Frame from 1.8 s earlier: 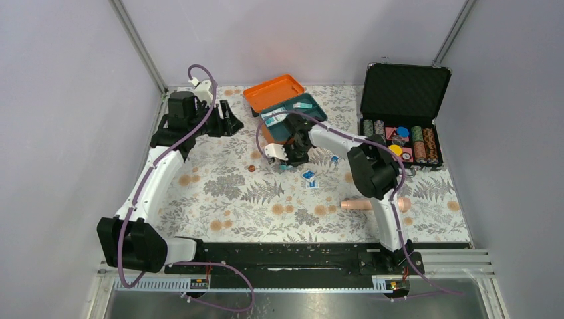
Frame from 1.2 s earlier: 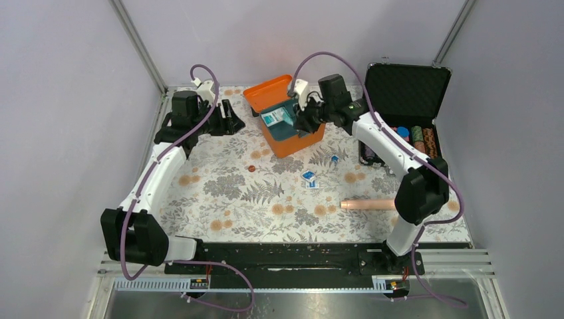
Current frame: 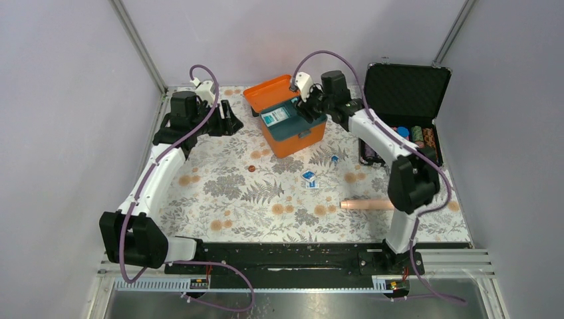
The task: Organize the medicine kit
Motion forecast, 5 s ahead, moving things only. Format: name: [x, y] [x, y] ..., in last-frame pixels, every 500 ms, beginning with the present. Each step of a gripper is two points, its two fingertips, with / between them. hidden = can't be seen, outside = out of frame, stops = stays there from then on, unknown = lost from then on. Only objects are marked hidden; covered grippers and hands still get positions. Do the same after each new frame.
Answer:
blue and white sachet: [308, 175] [308, 175] [308, 175] hidden hidden hidden hidden hidden [286, 132] stops
robot's right gripper: [298, 113]/[305, 101] [310, 173]/[312, 162] [309, 180]/[311, 170] [308, 185]/[310, 173] [310, 178]/[311, 173] [302, 144]/[302, 143] [290, 120]/[290, 118] [294, 137]/[295, 126] [315, 184]/[313, 172] [316, 191]/[313, 176] [316, 185]/[314, 176]

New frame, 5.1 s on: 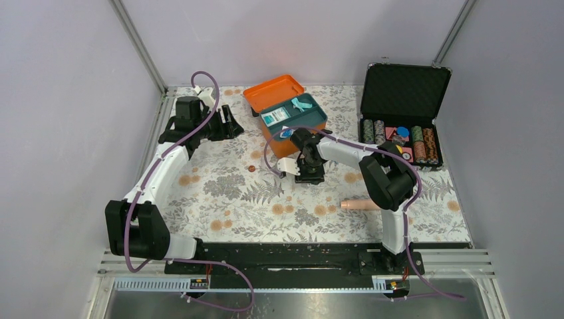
tiny blue and white item: hidden [335, 159] [335, 159] [335, 159] [335, 159] [335, 159] [335, 159] [335, 159] [332, 154] [335, 139] [318, 129]
robot's left gripper: [229, 131]/[243, 129] [229, 132]/[243, 130] [230, 130]/[243, 128] [228, 130]/[241, 129] [227, 131]/[240, 129] [217, 133]/[233, 135] [211, 131]/[227, 134] [210, 125]/[226, 128] [209, 125]/[226, 128] [216, 124]/[232, 126] [225, 131]/[240, 130]
robot's right gripper: [316, 184]/[315, 177] [309, 170]/[308, 165] [298, 121]/[298, 113] [303, 126]/[306, 113] [329, 150]/[341, 146] [328, 157]/[338, 157] [332, 156]/[340, 156] [333, 161]/[341, 162] [336, 157]/[336, 157] [339, 145]/[339, 145] [312, 127]/[312, 127]

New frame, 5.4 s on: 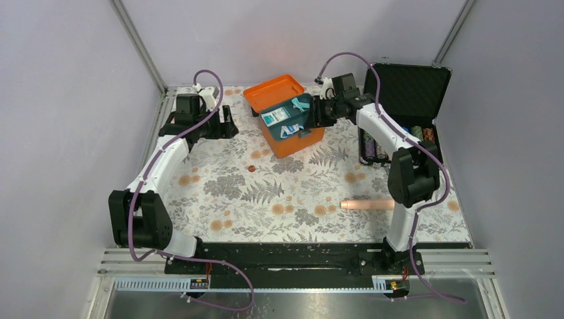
small round red tin: [251, 168] [251, 168] hidden hidden hidden hidden [296, 109] stops
robot's left gripper: [219, 131]/[237, 130] [235, 150]/[245, 159] [249, 165]/[254, 176] [251, 166]/[254, 171] [253, 163]/[255, 167] [285, 101]/[289, 105] [292, 100]/[299, 104] [268, 90]/[282, 93] [237, 106]/[251, 97] [249, 110]/[256, 97] [257, 93]/[258, 91]
robot's right gripper: [305, 127]/[311, 126] [323, 124]/[331, 123] [333, 125]/[341, 124] [335, 125]/[344, 125] [336, 126]/[344, 126] [337, 125]/[345, 125] [338, 127]/[346, 127] [332, 131]/[343, 131] [320, 128]/[336, 129] [323, 139]/[337, 136] [324, 140]/[338, 136]

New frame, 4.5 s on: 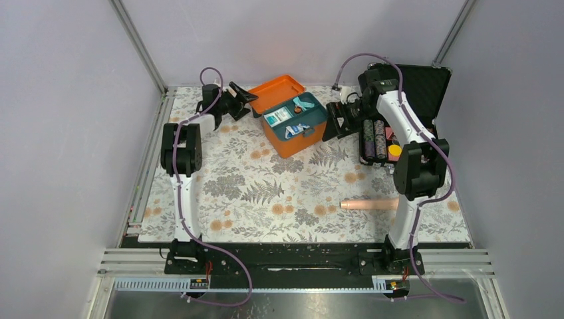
orange medicine box: [288, 115] [286, 111] [277, 124] [260, 134] [266, 138] [277, 149] [277, 150] [276, 151] [274, 152] [273, 152] [270, 151]
small teal packet: [299, 103] [301, 106] [292, 124] [269, 133] [272, 134] hidden hidden hidden hidden hidden hidden
blue and white sachet: [291, 132] [291, 137] [280, 158] [268, 162] [275, 164] hidden hidden hidden hidden hidden hidden
blue and white sachet: [296, 130] [297, 134] [286, 156] [274, 159] [279, 160] hidden hidden hidden hidden hidden hidden
tiny blue and white item: [305, 127] [305, 132] [295, 154] [281, 154] [288, 154] hidden hidden hidden hidden hidden hidden
small round red tin: [298, 109] [299, 114] [290, 132] [271, 139] [275, 140] hidden hidden hidden hidden hidden hidden
robot's left gripper: [250, 109]/[257, 96] [256, 93]/[258, 90] [244, 107]/[245, 104] [219, 121]/[224, 113] [230, 123]/[243, 121] [248, 132]/[262, 149] [251, 126]/[267, 133] [271, 131]/[281, 140] [261, 146]/[272, 156] [254, 147]/[266, 158] [252, 145]/[265, 155]
robot's right gripper: [323, 140]/[337, 137] [324, 139]/[337, 136] [317, 133]/[330, 132] [300, 136]/[312, 136] [297, 139]/[309, 140] [318, 141]/[332, 145] [320, 150]/[332, 154] [309, 144]/[319, 145] [285, 126]/[293, 126] [294, 133]/[305, 133] [296, 142]/[306, 143]

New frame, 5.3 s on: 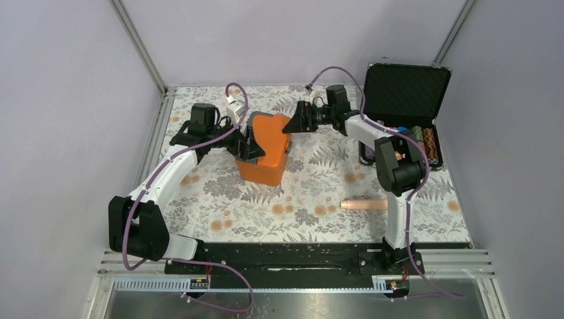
robot's left gripper: [251, 144]/[265, 152] [261, 129]/[273, 133] [266, 133]/[273, 136] stops
robot's right gripper: [283, 131]/[292, 131] [287, 140]/[295, 141] [288, 143]/[291, 143] [285, 145]/[288, 145] [282, 146]/[286, 146] [282, 146]/[286, 147] [288, 143]/[291, 144] [289, 145]/[292, 145] [289, 144]/[292, 145] [282, 147]/[286, 147] [284, 148]/[286, 148]

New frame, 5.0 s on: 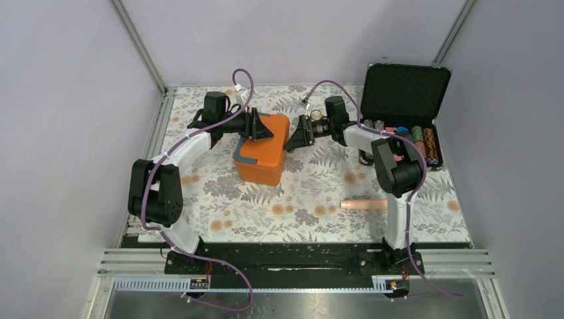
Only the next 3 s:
robot's left gripper: [268, 133]/[274, 135] [268, 133]/[274, 135] [269, 133]/[274, 135] [269, 132]/[275, 134] [269, 132]/[275, 134] [269, 131]/[275, 134] [242, 96]/[261, 108]
robot's right gripper: [284, 148]/[286, 148] [286, 147]/[288, 147] [287, 147]/[289, 147] [289, 150]/[291, 150] [288, 148]/[290, 148] [287, 151]/[292, 151] [323, 98]/[344, 93]

